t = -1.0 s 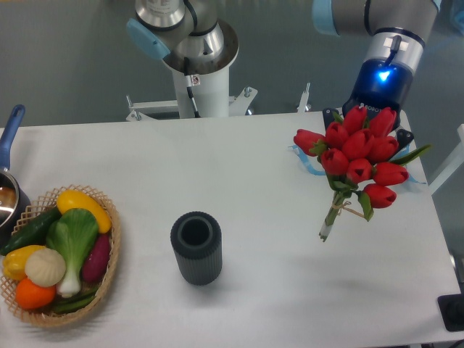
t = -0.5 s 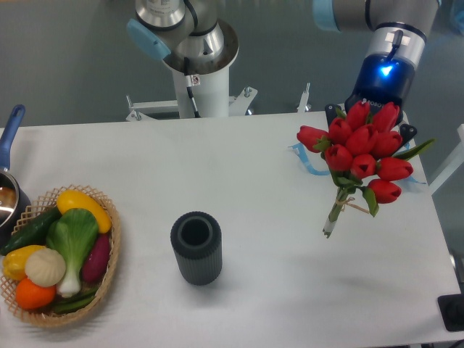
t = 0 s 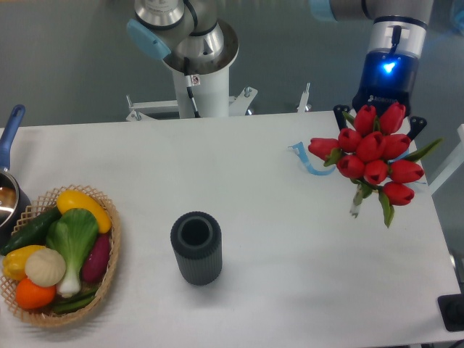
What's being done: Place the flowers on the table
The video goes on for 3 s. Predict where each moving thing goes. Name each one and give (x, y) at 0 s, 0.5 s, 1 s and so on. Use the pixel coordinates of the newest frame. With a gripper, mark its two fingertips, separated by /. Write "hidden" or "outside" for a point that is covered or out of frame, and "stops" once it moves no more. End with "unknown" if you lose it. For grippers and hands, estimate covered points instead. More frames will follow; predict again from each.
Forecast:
red tulip bouquet: (370, 161) (364, 174) (329, 210) (318, 235) (308, 249) (307, 253) (307, 253)
gripper: (376, 176)/(355, 172) (378, 176)/(360, 174) (348, 197)/(334, 192) (334, 231)/(322, 224) (319, 244)/(308, 236) (337, 249)/(303, 228) (375, 235)/(333, 217)

